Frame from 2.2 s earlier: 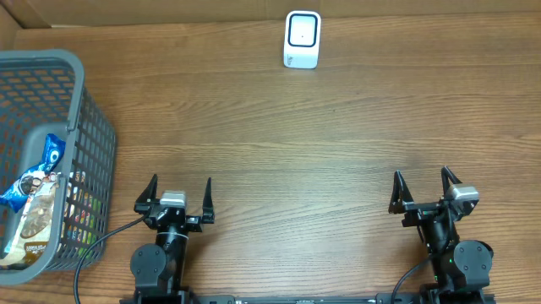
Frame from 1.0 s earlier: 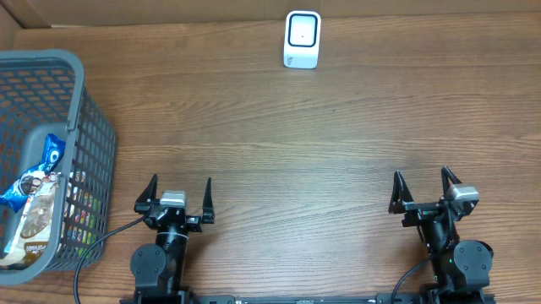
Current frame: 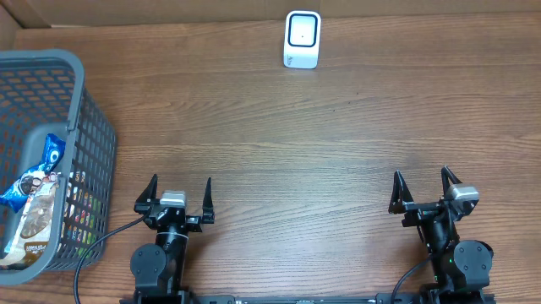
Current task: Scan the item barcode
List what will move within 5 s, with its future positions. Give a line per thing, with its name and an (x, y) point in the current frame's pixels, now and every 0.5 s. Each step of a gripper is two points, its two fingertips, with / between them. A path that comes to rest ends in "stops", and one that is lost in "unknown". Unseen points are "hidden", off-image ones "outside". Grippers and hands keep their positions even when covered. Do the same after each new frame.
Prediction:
robot's left gripper: (159, 176)/(205, 179) (159, 176)/(205, 179) (159, 176)/(205, 179) (159, 176)/(205, 179) (160, 176)/(206, 179) (161, 176)/(206, 178) (157, 167)/(206, 174) (144, 121)/(197, 127) (143, 86)/(198, 93) (77, 136)/(133, 114) outside/(13, 156)
robot's right gripper: (396, 173)/(440, 168) (396, 173)/(440, 168) (396, 173)/(440, 168) (396, 173)/(440, 168) (396, 173)/(440, 168) (380, 181)/(419, 172) (383, 169)/(424, 156) (385, 136)/(428, 131) (377, 127)/(419, 120) (373, 130)/(413, 124) (373, 134)/(413, 129)

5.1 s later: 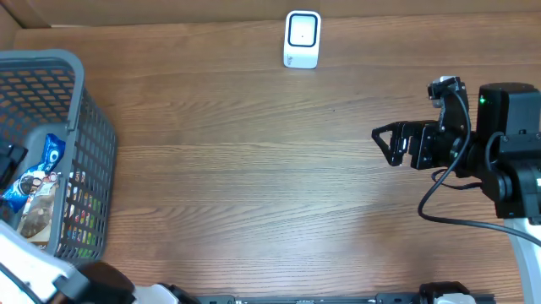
beige and brown snack pouch: (35, 221) (35, 221) (35, 221) (35, 220) (35, 155) (89, 111) (197, 125) (234, 169) (230, 193) stops
robot's left gripper: outside/(22, 159) (20, 218)/(41, 175) (51, 228)/(69, 191) (61, 210)/(61, 210) (5, 156)/(5, 156) (103, 83)/(104, 83) (213, 119)/(213, 119) (235, 166)/(250, 163) (210, 119)/(253, 111) (58, 124)/(98, 88) outside/(8, 130)

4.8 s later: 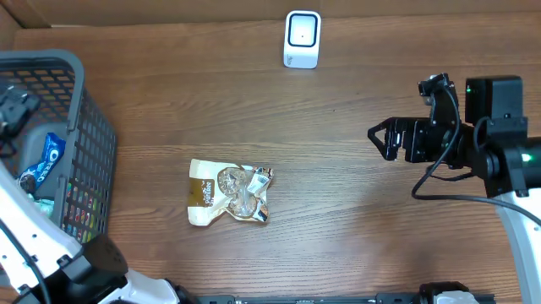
blue Oreo pack: (34, 173) (34, 173) (34, 173) hidden hidden hidden (44, 159) (32, 100) (96, 106) (210, 155) (235, 166)
robot's left gripper: outside/(26, 111) (5, 178)/(11, 140) (22, 178)/(23, 145) (20, 155)/(44, 128) (40, 157)/(68, 145) (60, 160)/(61, 160) (46, 124)/(46, 124) outside (169, 98)/(170, 98) (246, 141)/(247, 141) (247, 161)/(257, 165)

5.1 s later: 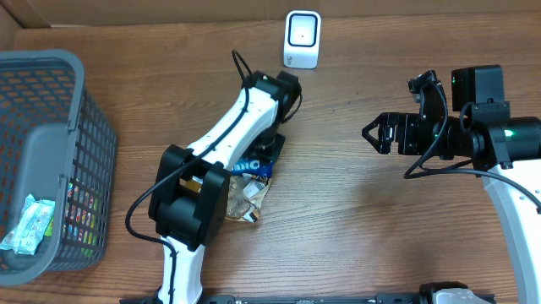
colourful Haribo candy bag: (75, 216) (75, 216) (75, 216) (75, 216) (75, 216) (74, 220) (74, 219) (75, 198) (127, 178) (179, 158) (215, 151)
robot's left gripper: (246, 156)/(258, 161) (219, 75)/(235, 76) (38, 138)/(82, 112) (3, 213)/(26, 166) (55, 227)/(73, 186) (75, 236)/(90, 197) (79, 218)/(81, 210) (87, 191)/(87, 189) (24, 132)/(24, 131) (152, 105)/(152, 105) (230, 165)/(231, 165)

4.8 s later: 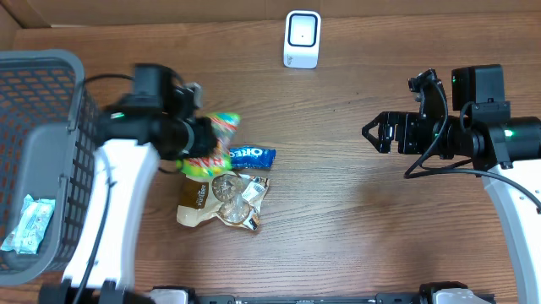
colourful Haribo candy bag: (210, 145) (223, 160) (237, 176) (238, 178) (238, 180) stops
light teal packet: (29, 225) (29, 225) (29, 225) (29, 225) (29, 225) (29, 225) (29, 225) hidden hidden hidden (41, 150)
robot's left gripper: (211, 144)/(211, 144) (223, 172)/(247, 171) (185, 97)/(234, 95) (29, 114)/(85, 83) outside (0, 221)/(18, 175) (9, 218)/(28, 176) (22, 220)/(50, 186) (29, 217)/(53, 197) (44, 205)/(44, 205) (40, 148)/(40, 148)

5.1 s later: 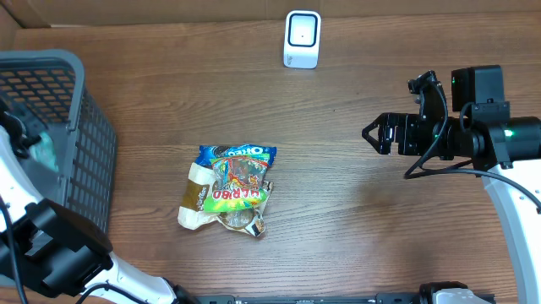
light teal packet: (41, 150) (72, 137) (80, 142) (80, 142) (81, 142) (81, 142) (81, 143) (81, 141) (78, 141) (69, 157) (68, 158)
robot's left gripper: (33, 139)/(33, 139) (9, 82)/(9, 82) outside/(26, 84) (48, 146)/(74, 126) (58, 154)/(85, 134) (63, 158)/(86, 139) (68, 161)/(87, 144) (81, 153)/(81, 153) (61, 139)/(61, 139) (7, 107)/(7, 107) outside/(3, 112)

